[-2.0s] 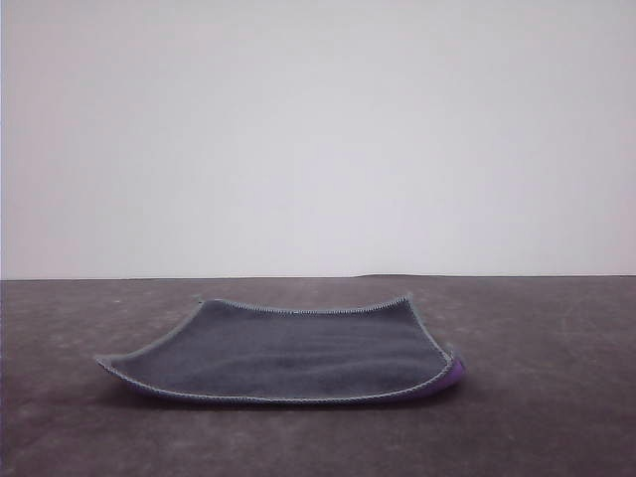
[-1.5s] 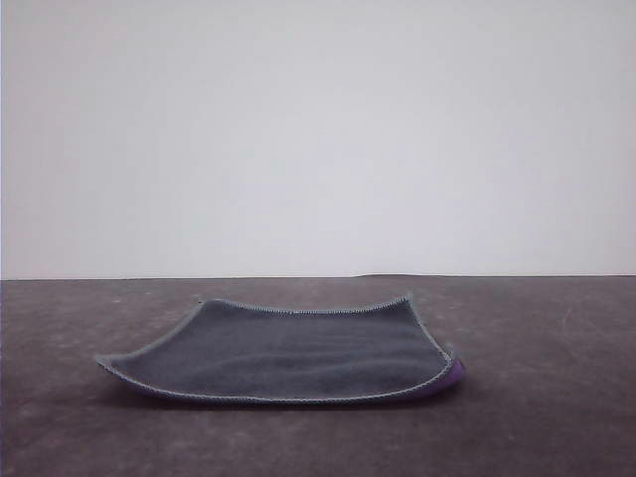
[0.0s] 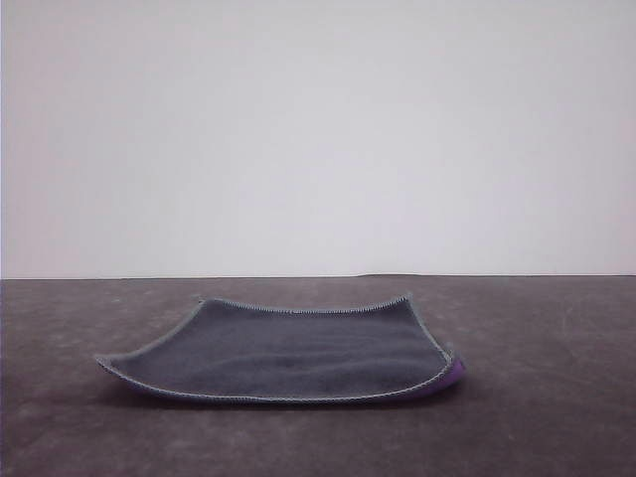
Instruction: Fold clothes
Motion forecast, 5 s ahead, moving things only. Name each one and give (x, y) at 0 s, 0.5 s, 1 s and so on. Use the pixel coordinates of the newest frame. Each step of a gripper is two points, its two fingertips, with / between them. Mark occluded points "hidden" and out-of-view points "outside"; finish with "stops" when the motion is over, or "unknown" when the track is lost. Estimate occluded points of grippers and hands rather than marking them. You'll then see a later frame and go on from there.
robot's left gripper: outside outside (51, 164)/(52, 163) (108, 250)/(110, 249) (95, 264)/(131, 234) (119, 254)/(152, 224) (173, 302)/(203, 277) (210, 316)/(238, 290) (223, 305)/(223, 305) (196, 315)/(196, 315) (173, 306)/(173, 305)
robot's right gripper: outside outside (554, 137)/(554, 137) (509, 233)/(509, 234) (486, 222)/(528, 249) (455, 217)/(493, 244) (398, 272)/(430, 298) (369, 295)/(394, 314) (385, 304)/(385, 305) (412, 314)/(412, 315) (428, 322)/(429, 322)

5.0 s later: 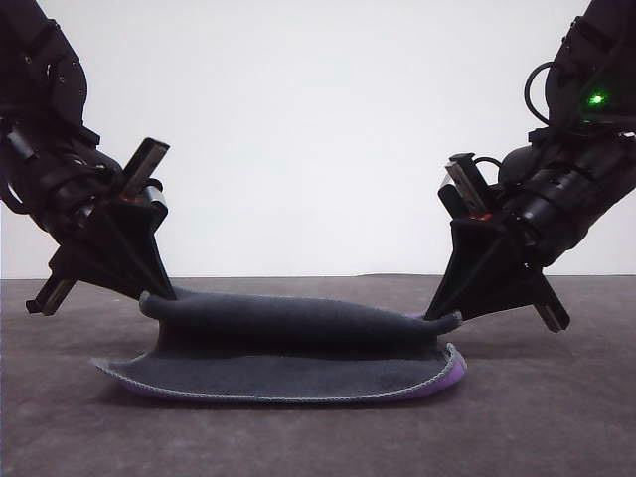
gray and purple cloth: (287, 349) (285, 343) (283, 348) (282, 357) (281, 362) (281, 362) (281, 362) (281, 362) (280, 362) (276, 362) (240, 354)
robot's left gripper: (173, 306)/(173, 305) (156, 295)/(159, 291) (148, 312)/(181, 264) (146, 282)/(177, 237) (60, 142)/(97, 124) outside outside/(2, 125) outside/(10, 121) stops
robot's right gripper: (428, 322)/(429, 322) (428, 317)/(428, 317) (419, 296)/(446, 338) (423, 209)/(452, 260) (526, 18)/(561, 55) outside (521, 242)/(572, 286) (435, 301)/(479, 351) (398, 318)/(440, 368) (414, 339)/(414, 339) (295, 279)/(296, 280)

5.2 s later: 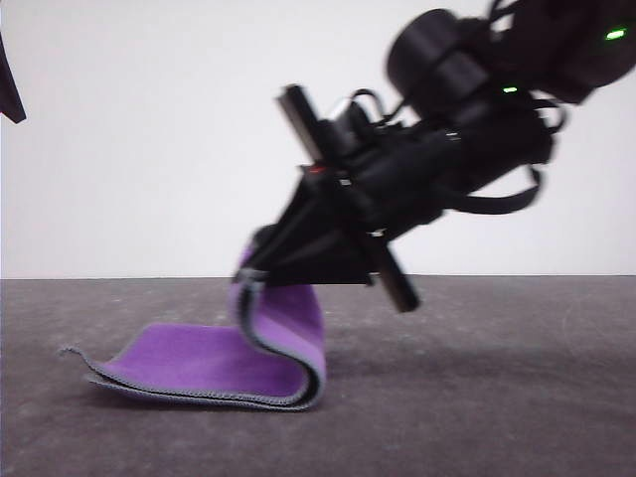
gray and purple cloth: (227, 351) (206, 342) (204, 357) stops
robot's left gripper: outside/(12, 119) outside/(14, 118) outside/(14, 118) outside/(14, 118) outside/(14, 118) outside/(13, 119) outside outside outside outside outside
robot's right gripper: (233, 278)/(234, 278) (167, 276)/(168, 277) (140, 247)/(177, 298) (232, 207)/(271, 249) (516, 133)/(560, 144) outside outside stops

